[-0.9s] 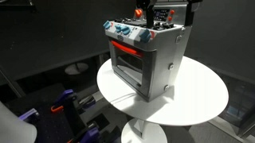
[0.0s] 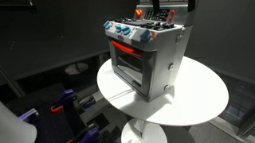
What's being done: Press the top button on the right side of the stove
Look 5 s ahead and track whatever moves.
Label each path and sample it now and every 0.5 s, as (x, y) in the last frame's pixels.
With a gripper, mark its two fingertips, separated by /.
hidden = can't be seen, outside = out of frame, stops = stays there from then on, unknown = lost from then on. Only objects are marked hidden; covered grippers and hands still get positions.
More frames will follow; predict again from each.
black robot gripper: (157, 13)/(191, 11) (162, 12)/(191, 9) (167, 11)/(191, 8) (168, 12)/(190, 11) (169, 13)/(188, 13) (170, 13)/(188, 14) (172, 14)/(190, 15) (172, 15)/(190, 15) (165, 9)/(184, 10) outside outside

